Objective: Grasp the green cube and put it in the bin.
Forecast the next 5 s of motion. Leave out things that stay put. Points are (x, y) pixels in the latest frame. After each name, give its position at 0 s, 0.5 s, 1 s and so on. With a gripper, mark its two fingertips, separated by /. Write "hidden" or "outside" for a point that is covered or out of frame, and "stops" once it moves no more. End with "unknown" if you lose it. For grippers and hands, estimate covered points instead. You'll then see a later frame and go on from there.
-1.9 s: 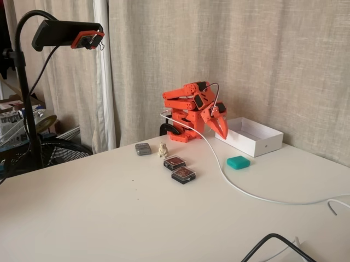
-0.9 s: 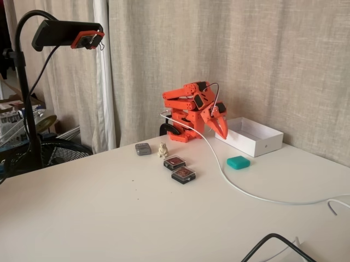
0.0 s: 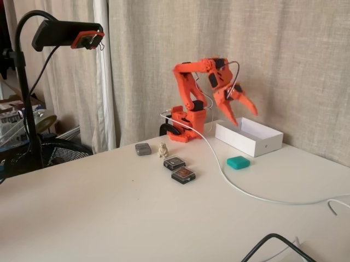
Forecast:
green square case: (238, 163) (238, 163) (238, 163) (238, 163) (238, 163) (237, 162) (235, 162) (233, 161) (231, 161) (240, 157) (255, 134)
gripper: (237, 127)/(256, 121) (226, 146)/(254, 147) (223, 153)/(251, 159) (223, 159)/(251, 167) (224, 161)/(247, 167) (225, 162)/(245, 169) (225, 162)/(246, 169) (225, 163)/(238, 167) (225, 163)/(237, 167) (235, 161)/(248, 162) (253, 140)/(267, 136)

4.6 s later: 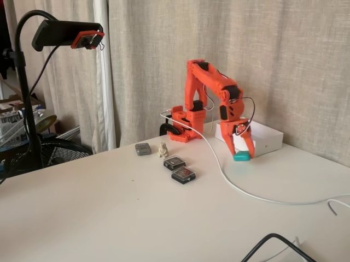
green square case: (242, 156) (259, 128) (253, 118) hidden hidden hidden hidden hidden hidden hidden hidden
gripper: (238, 159)/(252, 159) (257, 134)/(269, 128) (249, 122)/(260, 116) (241, 120)/(271, 107) (233, 125)/(257, 106) (226, 128)/(239, 114) (217, 139)/(223, 137) (216, 141)/(216, 141) stops

